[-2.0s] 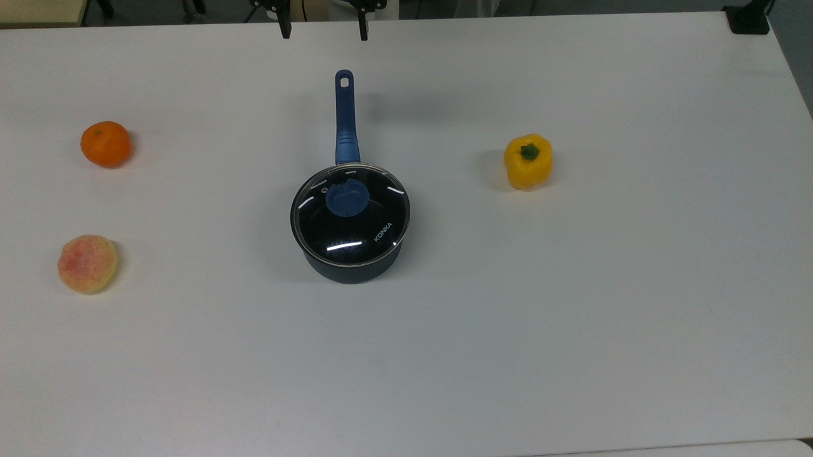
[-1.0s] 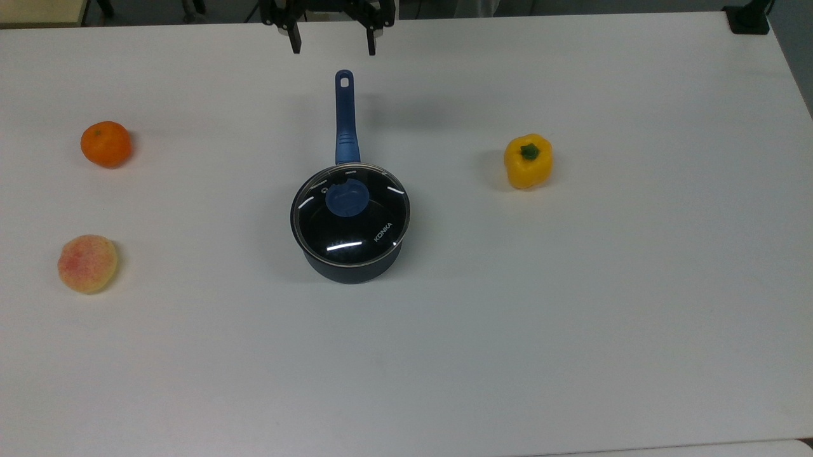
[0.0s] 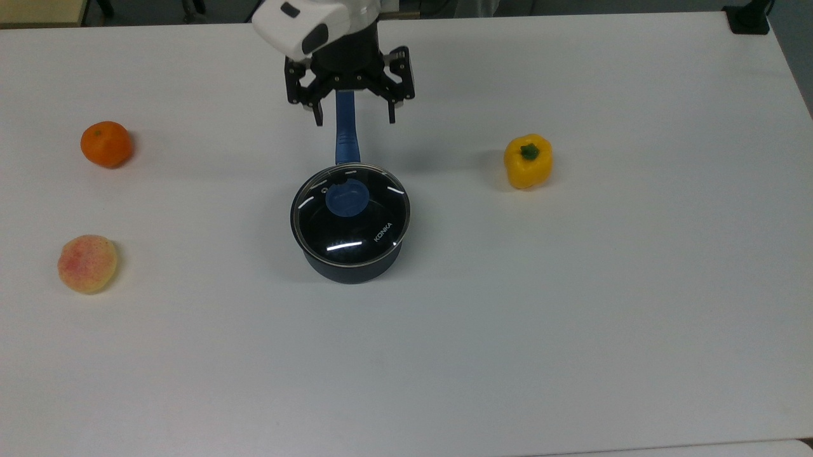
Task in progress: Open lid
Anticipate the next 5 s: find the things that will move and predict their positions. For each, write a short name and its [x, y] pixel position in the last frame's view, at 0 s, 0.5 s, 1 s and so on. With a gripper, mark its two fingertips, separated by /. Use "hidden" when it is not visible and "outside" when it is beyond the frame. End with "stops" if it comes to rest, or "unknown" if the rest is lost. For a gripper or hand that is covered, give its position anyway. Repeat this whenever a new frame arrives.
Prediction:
glass lid with blue knob: [351, 215] [351, 215] [351, 215] [351, 215] [351, 215] [363, 213] [361, 205] [356, 185] [312, 128] [251, 75] [235, 65]
gripper: [323, 118]/[389, 115] [322, 169]/[385, 163] [308, 188]/[370, 183] [315, 200]/[375, 194] [321, 203]/[370, 198] [329, 204]/[367, 200] [331, 204]/[370, 200] [320, 176]/[361, 171] [271, 112]/[315, 111] [211, 58]/[254, 61] [199, 51]/[237, 52]

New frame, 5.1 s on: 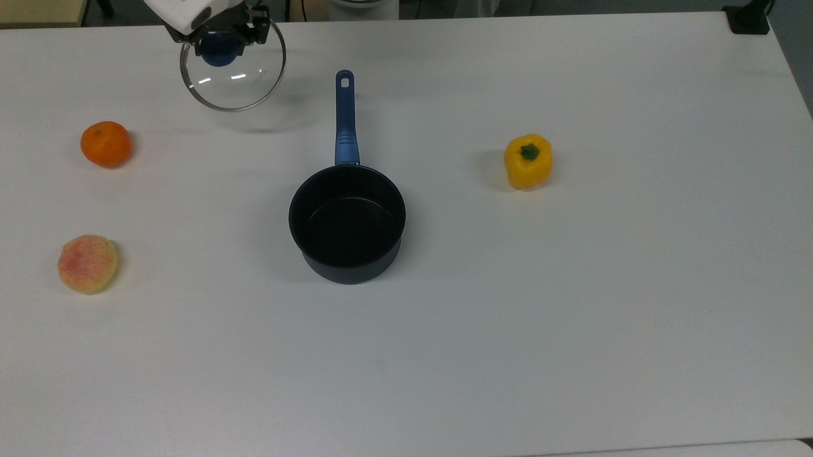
glass lid with blue knob: [232, 63] [251, 79] [271, 114] [276, 118] [271, 121] stops
gripper: [201, 51]/[239, 52] [223, 67]/[258, 68] [248, 97]/[281, 102] [252, 99]/[284, 105] [245, 95]/[293, 104] [229, 88]/[282, 99] [223, 66]/[281, 82] [278, 28]/[342, 37] [329, 1]/[398, 2] [321, 11]/[392, 10] [290, 31]/[361, 26]

